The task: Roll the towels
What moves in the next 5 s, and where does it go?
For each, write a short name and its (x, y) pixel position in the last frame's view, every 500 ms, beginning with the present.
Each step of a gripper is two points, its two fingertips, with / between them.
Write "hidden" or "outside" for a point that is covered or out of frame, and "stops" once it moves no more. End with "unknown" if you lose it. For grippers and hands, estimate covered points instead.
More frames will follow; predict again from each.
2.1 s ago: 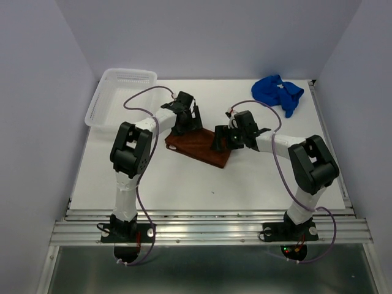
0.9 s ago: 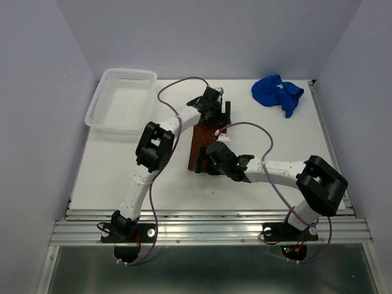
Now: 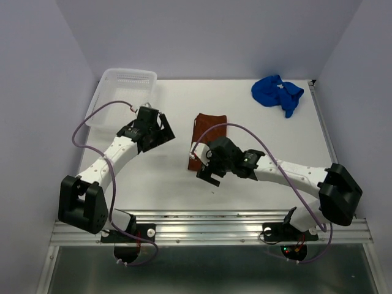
brown towel: (208, 142) (208, 142) (208, 142) (208, 142) (208, 140) (208, 138) (209, 138) (210, 138) (211, 138) (207, 141) (200, 147)
robot's left gripper: (155, 145)/(173, 137) (155, 163)/(172, 155) (155, 165)/(172, 156) (157, 165)/(174, 157) (160, 161)/(177, 153) (166, 157)/(183, 150) (178, 159)/(194, 155) (186, 155)/(199, 152) (198, 152)/(198, 152) (193, 156)/(193, 156) (185, 163)/(185, 163)
robot's right gripper: (206, 178)/(213, 158) (208, 179)/(211, 165) (210, 171)/(210, 170) (210, 166)/(210, 166) (211, 156)/(211, 156) (212, 147)/(212, 147) (215, 146)/(215, 146) (214, 146)/(214, 146) (215, 148)/(216, 146) (213, 153)/(219, 142) (203, 172)/(206, 160)

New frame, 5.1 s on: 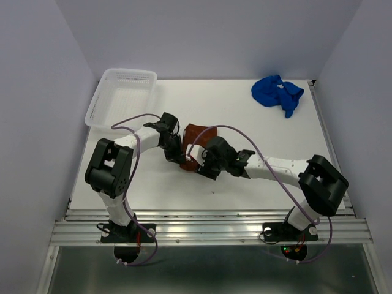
brown towel: (198, 148) (196, 149) (195, 153) (196, 159) (196, 159) (199, 153) (199, 152) stops
robot's left gripper: (185, 163)/(185, 163) (185, 164)/(185, 164) (183, 166)/(183, 165) (174, 165)/(186, 158) (168, 157)/(185, 149) (169, 163)/(185, 156) (174, 162)/(188, 154) (175, 162)/(189, 154) (179, 158)/(191, 152) (188, 154)/(191, 153) (186, 157)/(188, 156)
robot's right gripper: (202, 174)/(205, 162) (204, 173)/(206, 164) (203, 171)/(203, 170) (200, 183)/(201, 182) (201, 177)/(201, 176) (201, 168)/(202, 168) (202, 169)/(202, 169) (204, 167)/(204, 167) (204, 167)/(205, 167) (205, 164)/(207, 166) (199, 161)/(205, 153)

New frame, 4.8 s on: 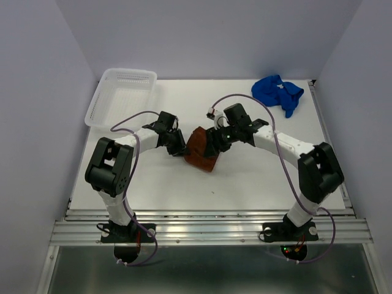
brown towel: (203, 149) (199, 153) (200, 154) (200, 154) (199, 155) (199, 156) (200, 155) (201, 155) (202, 154) stops
robot's left gripper: (187, 155)/(189, 154) (184, 161)/(186, 160) (183, 162)/(185, 161) (183, 163)/(185, 162) (174, 165)/(190, 155) (173, 154)/(189, 145) (178, 153)/(193, 144) (182, 157)/(195, 151) (189, 153)/(193, 151) stops
robot's right gripper: (202, 156)/(209, 153) (195, 174)/(200, 163) (197, 180)/(202, 166) (200, 171)/(201, 170) (199, 172)/(200, 170) (199, 168)/(200, 167) (202, 164)/(203, 165) (204, 164)/(205, 165) (201, 156)/(209, 154) (197, 171)/(206, 160) (202, 170)/(207, 162)

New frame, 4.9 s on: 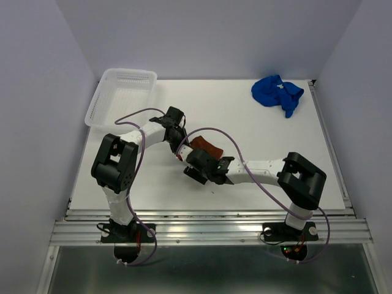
brown towel: (204, 152) (204, 151) (202, 152) (202, 149) (204, 148) (205, 147) (206, 144) (207, 142) (208, 142) (208, 142) (203, 137)
robot's left gripper: (188, 156)/(192, 154) (185, 156)/(196, 152) (181, 155)/(198, 147) (183, 149)/(199, 142) (187, 147)/(202, 140) (188, 150)/(204, 144) (194, 148)/(205, 142) (199, 143)/(205, 140) stops
robot's right gripper: (200, 173)/(207, 161) (203, 166)/(204, 165) (203, 163)/(204, 162) (205, 155)/(206, 155) (209, 153)/(210, 153) (211, 151)/(212, 152) (211, 148)/(214, 150) (214, 140)/(221, 141) (209, 145)/(210, 145) (214, 148)/(214, 148) (207, 143)/(219, 142)

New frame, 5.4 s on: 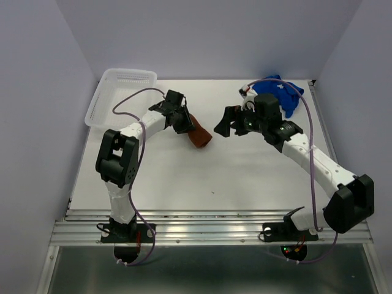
brown towel: (197, 130) (178, 82) (163, 75) (147, 71) (138, 70) (138, 77) (138, 84) (137, 88) stops
robot's left gripper: (190, 131)/(195, 128) (172, 84)/(177, 81) (132, 56)/(136, 53) (129, 69)/(132, 65) (134, 75)/(136, 72) (134, 80)/(136, 77) (134, 87)/(136, 84) (133, 93)/(136, 90) (130, 98)/(136, 91) (128, 100)/(136, 90) (125, 104)/(136, 93)
robot's right gripper: (214, 129)/(230, 125) (224, 124)/(243, 122) (222, 124)/(241, 123) (219, 124)/(237, 123) (216, 124)/(235, 123) (215, 125)/(233, 124) stops

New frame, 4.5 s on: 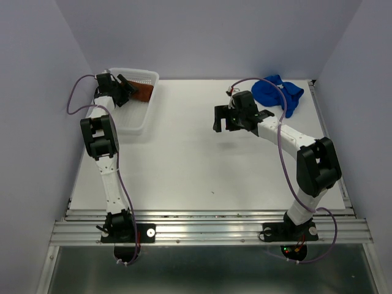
blue towel: (277, 94) (277, 94) (277, 94) (277, 94) (277, 94) (277, 94) (277, 94) (272, 91) (251, 75) (237, 132) (235, 148)
robot's left gripper: (128, 100)/(136, 90) (125, 104)/(135, 93) (120, 92)/(132, 81) (124, 88)/(136, 78) (126, 89)/(138, 80) (124, 83)/(136, 74) (110, 79)/(125, 68) (112, 97)/(127, 85) (120, 92)/(136, 81) (149, 101)/(166, 92) (185, 156)/(203, 153)
robot's right gripper: (214, 127)/(232, 125) (213, 126)/(231, 124) (212, 127)/(230, 124) (212, 127)/(229, 124) (212, 129)/(229, 125) (215, 120)/(233, 118) (261, 87)/(280, 92) (276, 95)/(280, 96) (260, 72)/(261, 72) (248, 125)/(268, 123) (258, 130)/(279, 132)

